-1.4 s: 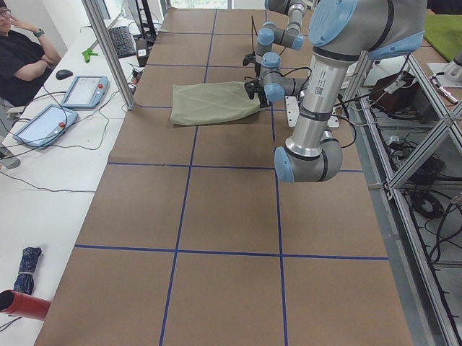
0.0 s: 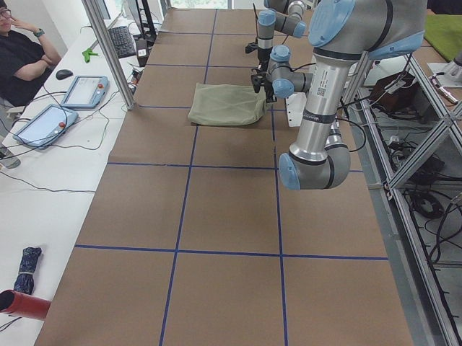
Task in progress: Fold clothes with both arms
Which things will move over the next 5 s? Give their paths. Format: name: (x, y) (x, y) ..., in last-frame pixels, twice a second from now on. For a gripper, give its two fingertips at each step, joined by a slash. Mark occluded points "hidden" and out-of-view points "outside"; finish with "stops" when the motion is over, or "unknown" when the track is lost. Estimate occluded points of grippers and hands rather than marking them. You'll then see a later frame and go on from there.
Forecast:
olive green cloth: (227, 105) (224, 105) (220, 105) (216, 105) stops
robot's left gripper: (268, 103)/(268, 102) (237, 100)/(237, 99) (216, 106)/(216, 105) (206, 107)/(206, 105) (181, 118)/(179, 104) (178, 125)/(177, 110) (164, 155)/(170, 139) (150, 200)/(165, 184) (161, 235)/(178, 216) (165, 246)/(182, 226) (182, 263)/(193, 239)
robot's right gripper: (265, 83)/(265, 83) (241, 81)/(241, 80) (219, 83)/(219, 83) (210, 83)/(211, 83) (194, 81)/(201, 79) (196, 80)/(206, 76) (201, 60)/(204, 52) (209, 25)/(208, 18) (220, 13)/(219, 7) (224, 13)/(222, 7) (226, 14)/(225, 8)

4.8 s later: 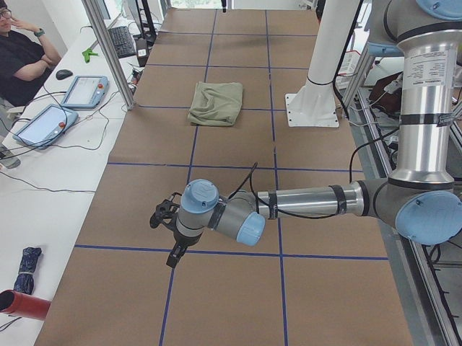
robot's left gripper: (175, 263)/(188, 240) (193, 254)/(201, 229) (199, 261)/(205, 235) (198, 254)/(203, 229) stops
robot's right gripper: (225, 14)/(224, 8) (227, 14)/(226, 8) (230, 13)/(229, 7) (233, 11)/(234, 6) (235, 8)/(236, 2) (234, 7)/(235, 1) stops

